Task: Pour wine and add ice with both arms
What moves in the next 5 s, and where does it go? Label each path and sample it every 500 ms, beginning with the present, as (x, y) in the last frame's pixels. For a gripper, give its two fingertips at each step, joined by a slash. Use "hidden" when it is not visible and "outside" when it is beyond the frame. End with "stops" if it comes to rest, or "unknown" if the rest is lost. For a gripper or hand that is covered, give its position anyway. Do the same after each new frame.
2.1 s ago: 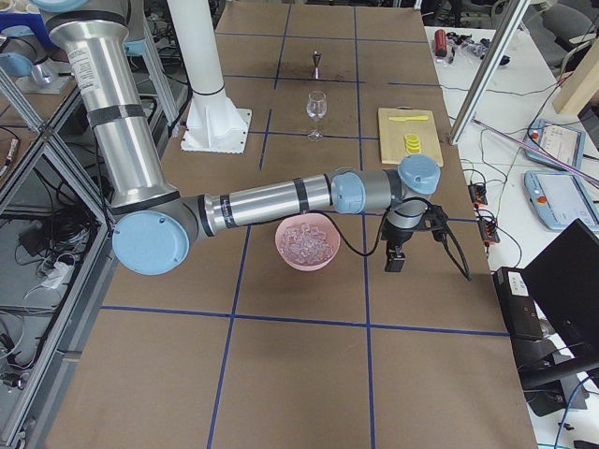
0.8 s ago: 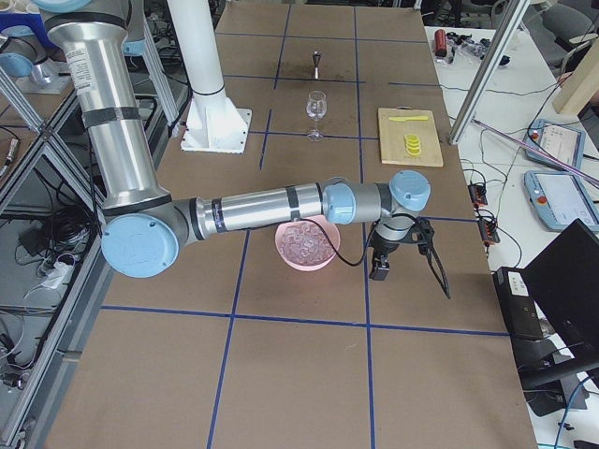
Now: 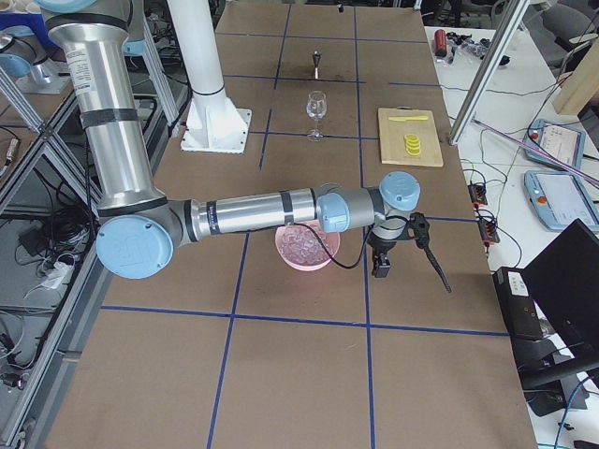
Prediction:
robot's left gripper: (350, 5)/(342, 12) (333, 28)/(325, 33) (320, 37)/(312, 41) (310, 49)/(303, 55) (304, 55)/(298, 63) (310, 58)/(306, 66) (313, 60)/(309, 69) (313, 61)/(310, 70) (316, 60)/(314, 69) (318, 61)/(316, 70) (319, 64)/(318, 71)
robot's right gripper: (371, 244)/(375, 273) (370, 238)/(375, 266) (371, 232)/(377, 260) (370, 228)/(376, 256) (367, 230)/(373, 259) (365, 233)/(370, 261) (364, 235)/(369, 263) stops

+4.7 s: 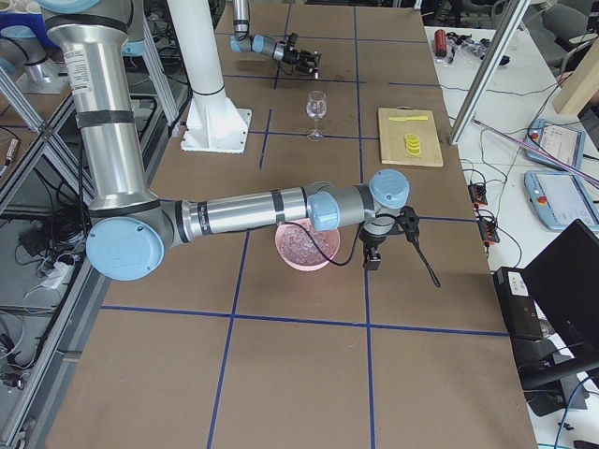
steel jigger: (316, 65) (316, 65) (317, 64) (319, 63) (320, 63) (318, 66) (316, 68) (317, 71) (317, 73) (320, 76) (324, 78)
robot's left gripper: (319, 62)/(316, 71) (320, 65)/(319, 71) (321, 66)/(320, 68) (325, 63)/(324, 65) (326, 68)/(325, 71) (322, 71)/(320, 74) (322, 72)/(320, 76) (325, 77)/(322, 81) (327, 80)/(324, 84) (330, 80)/(327, 85) (332, 80)/(330, 85)
robot's right gripper: (361, 236)/(366, 265) (361, 237)/(366, 265) (361, 237)/(366, 266) (362, 234)/(367, 263) (363, 230)/(369, 258) (365, 228)/(372, 256) (365, 226)/(372, 254) (365, 223)/(373, 251) stops

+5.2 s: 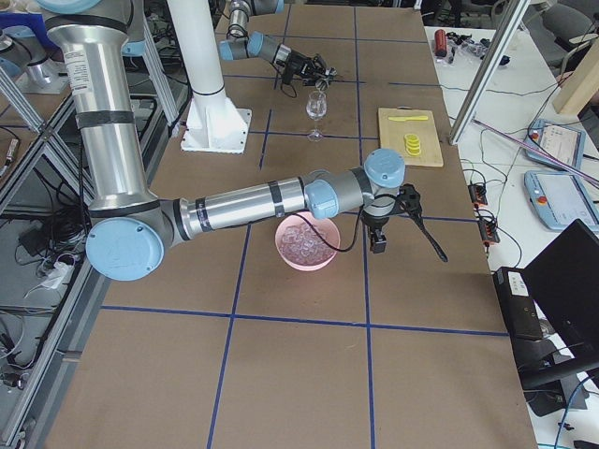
steel jigger: (326, 80) (327, 77) (327, 74) (326, 64) (325, 54) (323, 49) (322, 47) (320, 52) (319, 57) stops
robot's left gripper: (333, 80)/(331, 84) (334, 80)/(332, 83) (334, 76)/(332, 80) (333, 68)/(331, 72) (330, 56)/(329, 60) (327, 46)/(326, 49) (325, 52)/(324, 54) (323, 59)/(323, 60) (323, 59)/(322, 61) (322, 61)/(321, 63) (321, 58)/(318, 64)

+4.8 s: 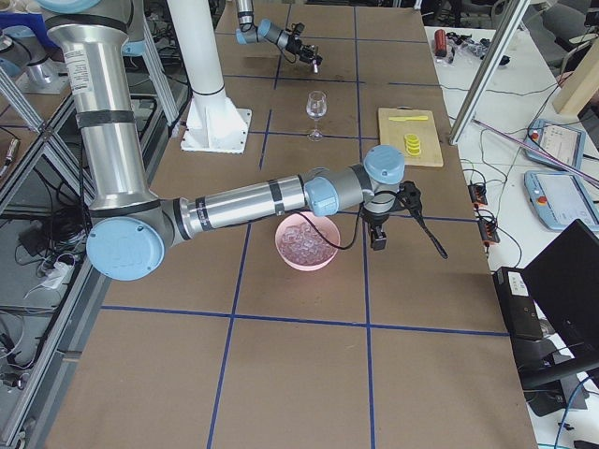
clear ice cube: (302, 250) (302, 250) (302, 250) (302, 250) (302, 250) (302, 250) (302, 250) (302, 250) (309, 225) (319, 183) (330, 140)
robot's left gripper: (321, 60)/(319, 64) (320, 56)/(316, 65) (317, 56)/(311, 65) (308, 51)/(300, 59) (302, 40)/(292, 48) (305, 24)/(295, 31) (306, 13)/(297, 20) stops
robot's right gripper: (366, 217)/(374, 245) (366, 217)/(374, 245) (365, 215)/(372, 243) (363, 209)/(369, 237) (338, 204)/(339, 232) (319, 209)/(315, 235) (310, 222)/(305, 245) (308, 228)/(303, 248) (306, 236)/(304, 247) (312, 207)/(311, 213) (331, 140)/(329, 145)

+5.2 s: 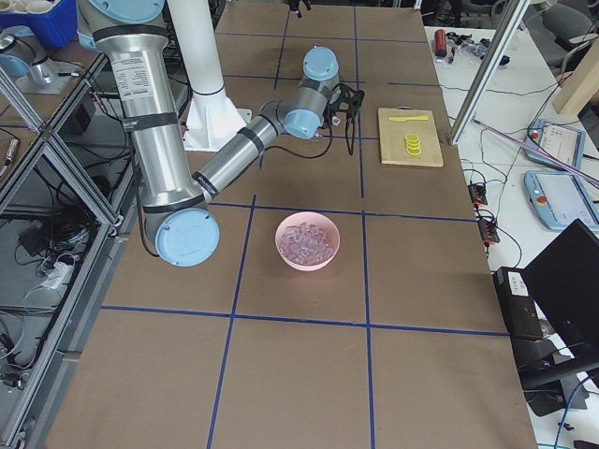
clear ice cube: (335, 122) (326, 108) (318, 95) (318, 96) (318, 96) (317, 103) (316, 112) stops
robot's left gripper: (309, 10)/(300, 17) (311, 10)/(302, 17) (311, 10)/(302, 17) (311, 9)/(303, 16) (311, 9)/(303, 16) (312, 9)/(303, 16) (311, 8)/(303, 16) (313, 9)/(305, 16) (321, 8)/(314, 16) outside/(331, 6) outside
robot's right gripper: (332, 117)/(330, 123) (321, 85)/(318, 90) (312, 86)/(309, 91) (310, 87)/(308, 92) (312, 88)/(310, 92) (314, 86)/(311, 93) (320, 80)/(312, 95) (342, 111)/(332, 133) (359, 181)/(355, 208) (352, 248)/(356, 280) (346, 263)/(351, 296)

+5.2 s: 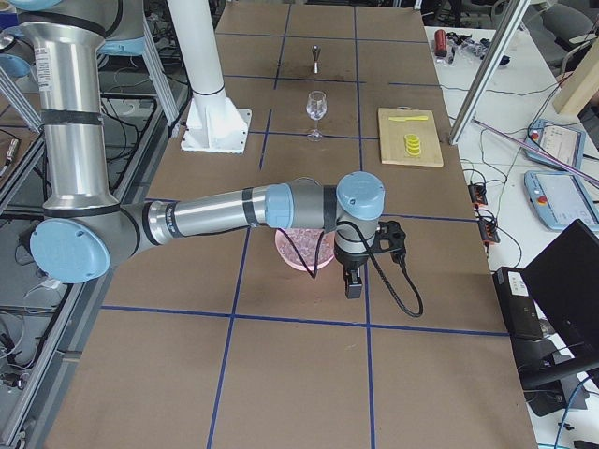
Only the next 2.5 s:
robot's right gripper: (345, 260)/(350, 293) (345, 255)/(350, 288) (347, 254)/(352, 287) (349, 251)/(353, 283) (339, 263)/(342, 295) (333, 266)/(335, 299)

